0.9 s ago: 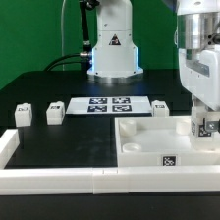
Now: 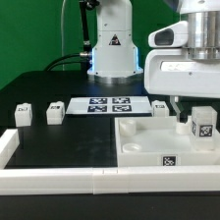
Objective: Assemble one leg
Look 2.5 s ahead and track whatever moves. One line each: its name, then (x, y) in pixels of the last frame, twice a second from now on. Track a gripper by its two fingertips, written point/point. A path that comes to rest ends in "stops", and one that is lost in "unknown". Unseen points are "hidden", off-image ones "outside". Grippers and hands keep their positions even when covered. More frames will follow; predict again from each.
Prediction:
white square tabletop: (168, 144) (168, 144) (168, 144) (163, 141) (152, 134) (152, 137)
white table leg with tags: (204, 129) (204, 129) (203, 129) (197, 128) (174, 126) (175, 127)
gripper: (188, 121)/outside (184, 124)/outside (194, 125)/(213, 124) (190, 123)/(209, 126) (169, 120)/(183, 125) (161, 116)/(188, 128)

